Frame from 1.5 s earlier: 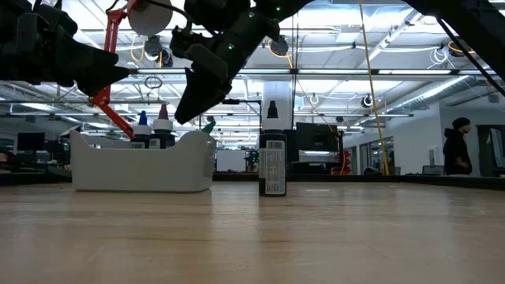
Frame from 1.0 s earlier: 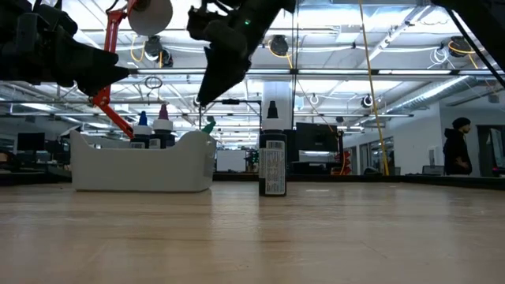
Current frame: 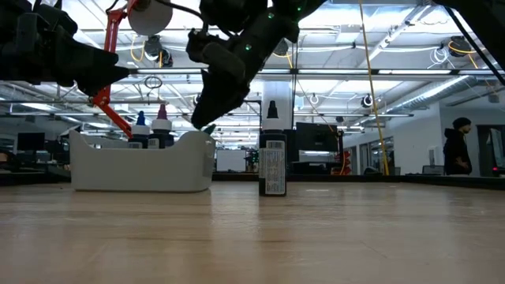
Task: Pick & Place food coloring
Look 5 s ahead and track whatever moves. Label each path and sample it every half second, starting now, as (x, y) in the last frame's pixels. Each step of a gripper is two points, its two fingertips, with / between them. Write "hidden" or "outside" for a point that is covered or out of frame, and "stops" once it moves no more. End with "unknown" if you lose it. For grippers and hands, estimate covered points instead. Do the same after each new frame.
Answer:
green-capped food coloring bottle: (190, 155) (190, 156) (190, 156) (191, 156) (191, 151) (199, 135) (202, 129) (190, 138) (167, 150) hidden hidden
robot's right gripper: (196, 126)/(198, 127) (202, 130)/(204, 130) (203, 135)/(205, 135) (209, 138)/(210, 138) (211, 128)/(211, 127) (217, 107)/(217, 107) (222, 98)/(222, 98) (200, 90)/(200, 90) (197, 89)/(199, 89) (230, 106)/(231, 107) (266, 92)/(266, 95)

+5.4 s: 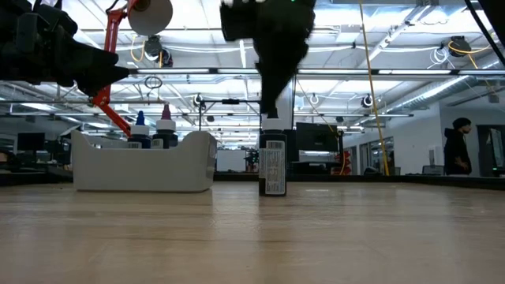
black-capped food coloring bottle: (272, 150) (272, 150) (241, 130) (206, 94) (200, 132) (206, 148) stops
white plastic caddy: (144, 163) (144, 163) (144, 163) (144, 163) (144, 163) (152, 163) (157, 163) stops
blue-capped food coloring bottle: (139, 150) (139, 150) (139, 150) (139, 150) (139, 150) (146, 150) (150, 150) stops
purple-capped food coloring bottle: (165, 147) (165, 147) (165, 147) (165, 147) (165, 147) (171, 147) stops
robot's right gripper: (270, 112)/(269, 113) (280, 141)/(278, 141) (248, 117)/(247, 118) (210, 58)/(211, 60) (202, 121)/(202, 120) (216, 130)/(216, 130) (205, 128)/(207, 128) (247, 76)/(251, 82) (315, 80)/(316, 88) (360, 83)/(358, 89) (380, 110)/(376, 112)

